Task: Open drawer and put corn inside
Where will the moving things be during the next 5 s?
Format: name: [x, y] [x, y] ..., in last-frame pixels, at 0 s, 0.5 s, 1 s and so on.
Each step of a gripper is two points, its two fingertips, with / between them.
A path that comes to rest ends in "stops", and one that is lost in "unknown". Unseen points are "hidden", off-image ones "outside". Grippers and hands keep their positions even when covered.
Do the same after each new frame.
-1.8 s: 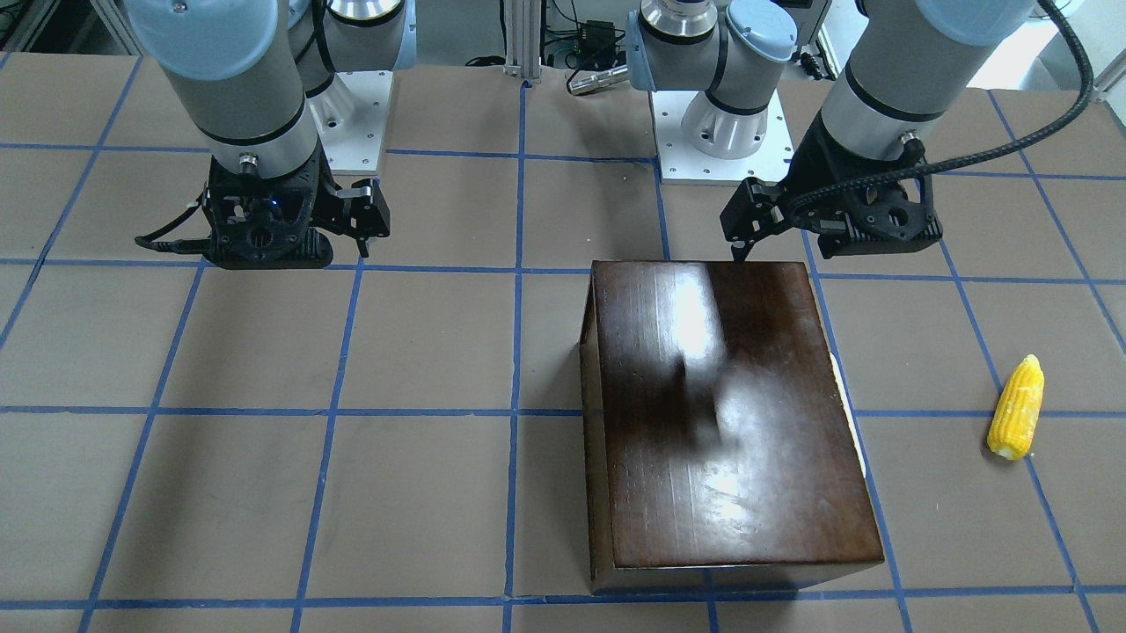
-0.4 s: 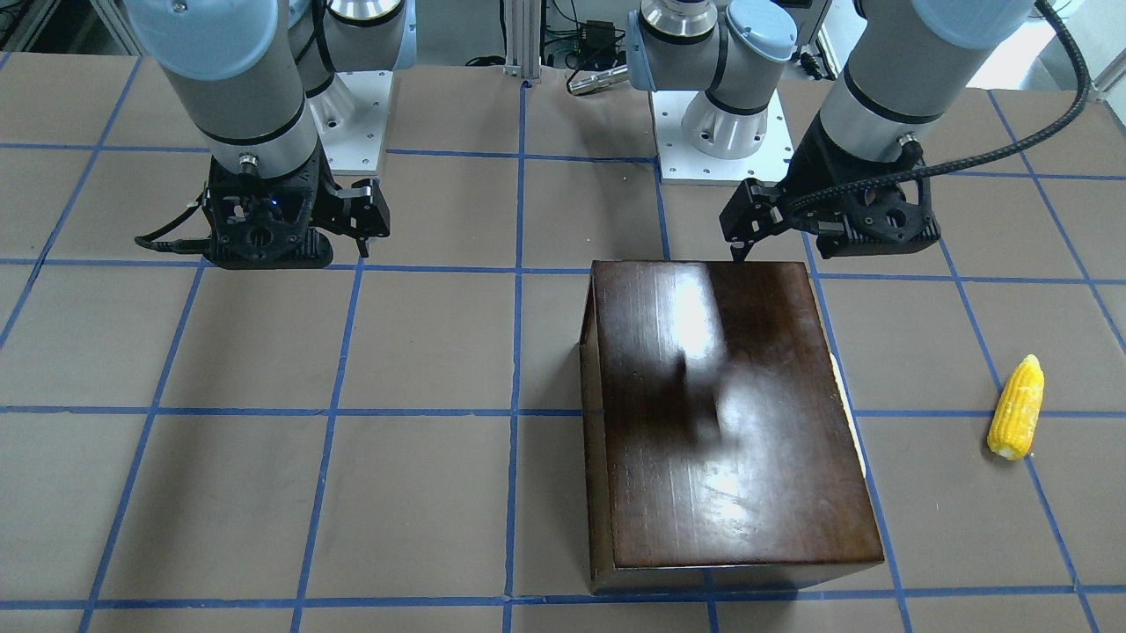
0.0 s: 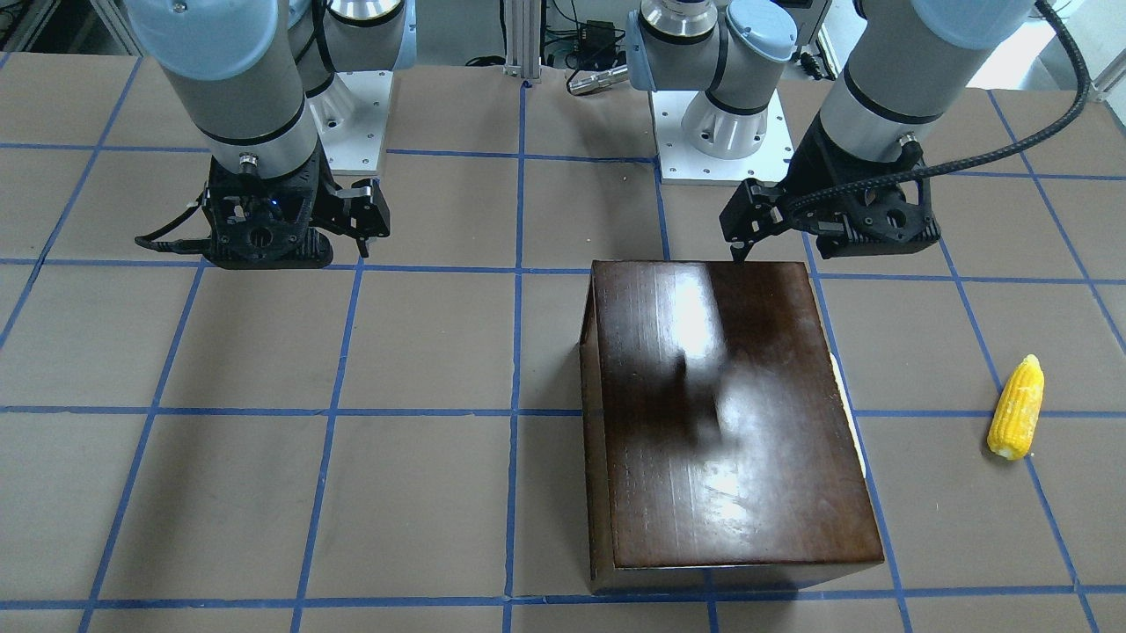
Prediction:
robot's left gripper: [816, 254]/[737, 258] [816, 254]/[737, 259] [820, 258]/[740, 262] [854, 283]/[774, 291] [928, 305]/[851, 320] [985, 349]/[914, 358] [984, 394]/[918, 394] [945, 422]/[885, 417] [903, 428]/[850, 421] [877, 423]/[827, 415] [874, 426]/[825, 417]

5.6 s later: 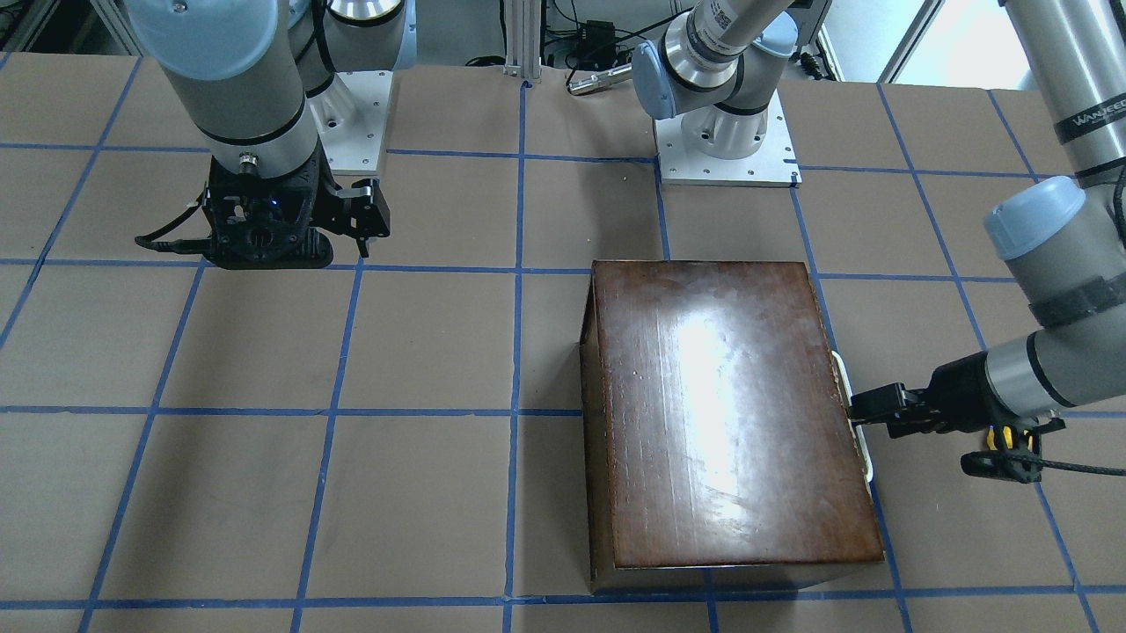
wooden drawer with white handle: [735, 420] [759, 420] [783, 420] [798, 420] [809, 420] [818, 420] [824, 420] [834, 420] stops
robot's left gripper: [883, 430]/[834, 423] [907, 430]/[859, 424] [929, 425]/[882, 423] [952, 423]/[906, 422] [959, 423]/[913, 424] [964, 424]/[918, 425] [970, 422]/[924, 424] [982, 421]/[937, 424] [1051, 421]/[995, 420] [1100, 415]/[1029, 395] [1096, 411]/[1029, 377]

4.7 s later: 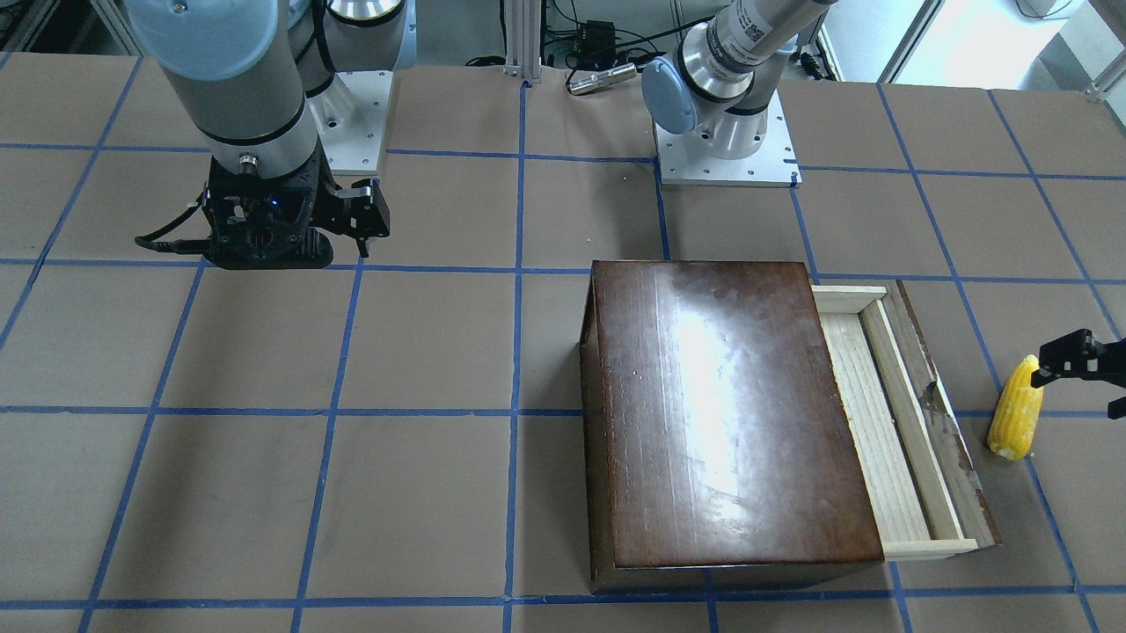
yellow corn cob: [1015, 408] [1015, 408] [1015, 408] [1015, 408] [1022, 411] [1054, 408] [1097, 399] [1052, 400] [983, 403] [942, 411] [910, 420]
robot's left gripper: [1104, 412]/[1033, 385] [1081, 408]/[1017, 375] [1054, 413]/[994, 379] [1043, 423]/[991, 392] [1031, 420]/[1005, 405] [1064, 418]/[1037, 404] [1106, 410]/[1083, 401] [1093, 400]/[1071, 394] [1000, 405]/[979, 403] [927, 415]/[909, 414] [904, 424]/[887, 423]

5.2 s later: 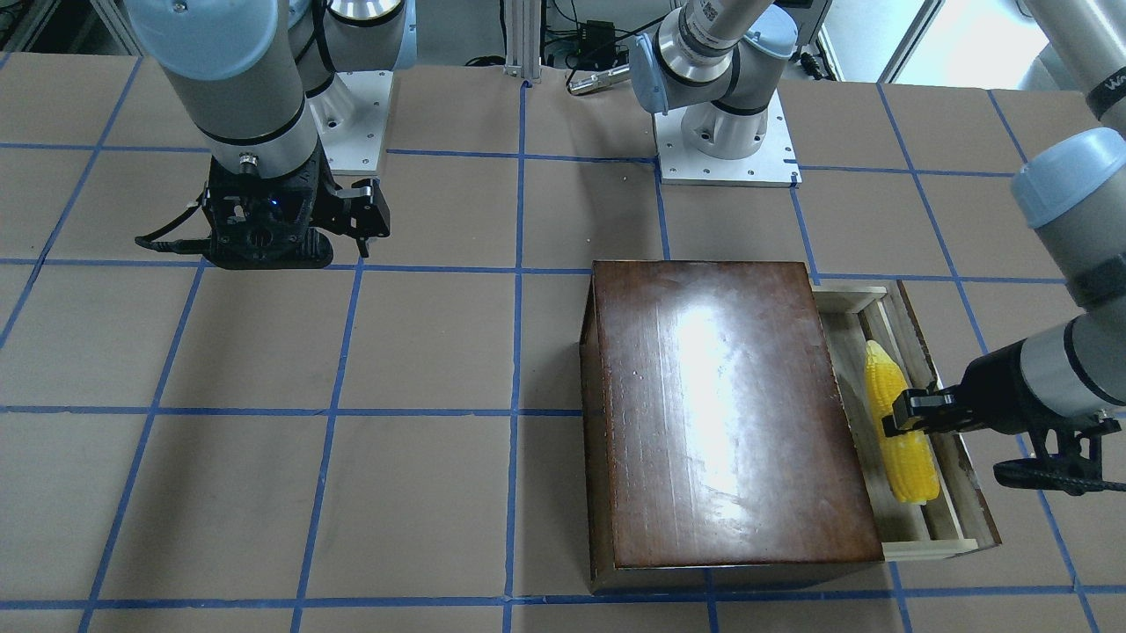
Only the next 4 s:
yellow corn cob: [899, 424] [887, 427] [875, 431] stops
robot's left gripper: [901, 429]/[884, 428] [885, 447]/[869, 446] [881, 438]/[854, 437] [915, 428]/[853, 424] [953, 400]/[881, 395] [922, 357]/[842, 355] [841, 323]/[760, 324] [817, 300]/[737, 301] [821, 287]/[741, 289]

